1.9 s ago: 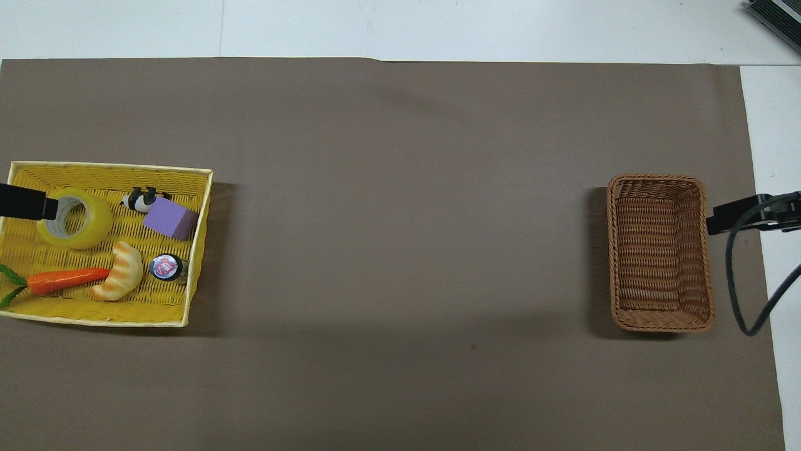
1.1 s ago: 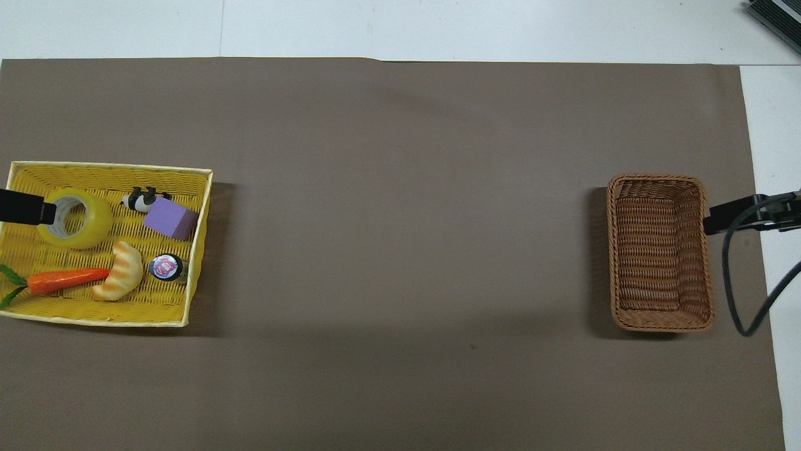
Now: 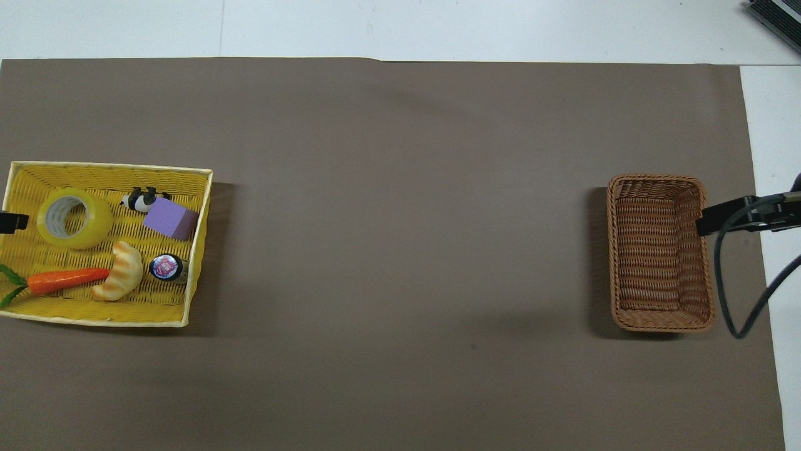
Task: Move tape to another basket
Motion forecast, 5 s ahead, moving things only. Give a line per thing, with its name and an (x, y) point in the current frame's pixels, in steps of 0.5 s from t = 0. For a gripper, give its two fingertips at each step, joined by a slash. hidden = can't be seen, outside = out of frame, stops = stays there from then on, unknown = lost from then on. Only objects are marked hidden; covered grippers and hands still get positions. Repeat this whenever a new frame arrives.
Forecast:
yellow tape roll: (75, 219) (75, 219) (75, 219) (75, 219) (76, 219) (81, 195) (163, 176) (265, 174) (337, 190) (379, 217) (389, 226)
robot's left gripper: (20, 220)/outside (16, 225)/outside (37, 226)/outside (64, 214)/(21, 212) (70, 214)/(45, 213) (60, 194)/(49, 193) (129, 173)/(118, 173) (244, 174)/(233, 175) (323, 192)/(312, 193) (361, 218)/(350, 220) (376, 231)/(365, 233)
robot's right gripper: (771, 224)/(702, 228) (772, 225)/(703, 229) (743, 221)/(676, 229) (720, 225)/(655, 233) (694, 240)/(635, 247) (621, 253)/(576, 258) (547, 263)/(519, 266) (468, 254)/(444, 257) (422, 239)/(399, 240) (418, 232)/(394, 232) (410, 226)/(386, 227)

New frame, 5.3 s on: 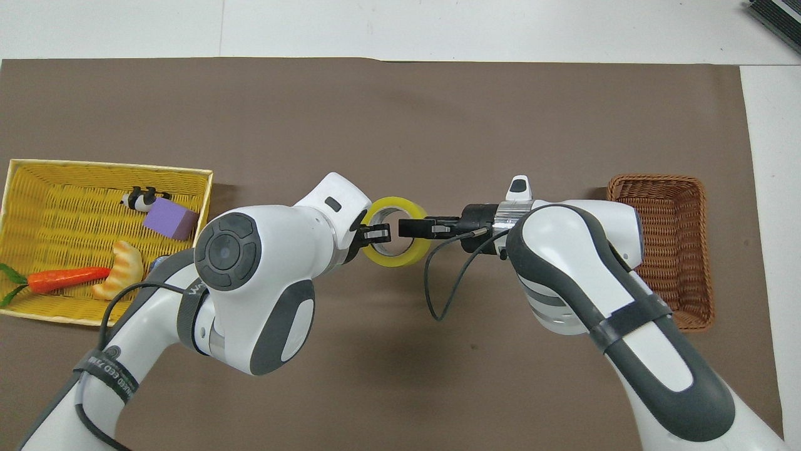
yellow tape roll: (396, 232) (398, 234) (407, 236) (433, 232) (481, 218) (566, 192) (651, 205) (676, 235) (670, 248) (667, 253) (664, 254)
robot's left gripper: (377, 232)/(366, 233) (380, 230)/(361, 233) (385, 221)/(338, 228) (305, 189)/(255, 195) (162, 157)/(99, 153) (71, 167)/outside (49, 189)/outside (34, 209)/outside (36, 210)/outside (32, 209)/outside (29, 209)/outside
robot's right gripper: (402, 225)/(391, 226) (398, 229)/(397, 229) (405, 235)/(405, 235) (449, 225)/(449, 225) (523, 203)/(523, 203) (584, 188)/(584, 188) (661, 191)/(661, 191) (683, 239)/(683, 239) (685, 241)/(664, 248) (705, 228)/(664, 243) (709, 221)/(664, 235)

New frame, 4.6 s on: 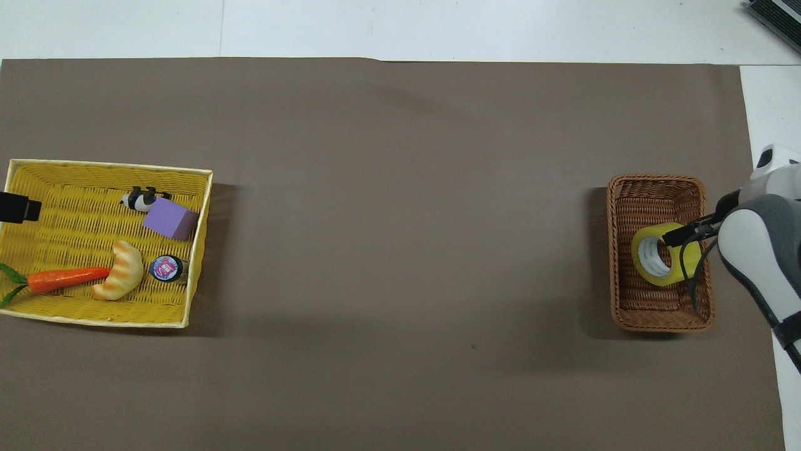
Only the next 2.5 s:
robot's right gripper: (708, 226)/(666, 241) (708, 219)/(661, 231) (682, 215)/(626, 217) (714, 196)/(653, 193) (735, 196)/(672, 191) (739, 190)/(673, 188)

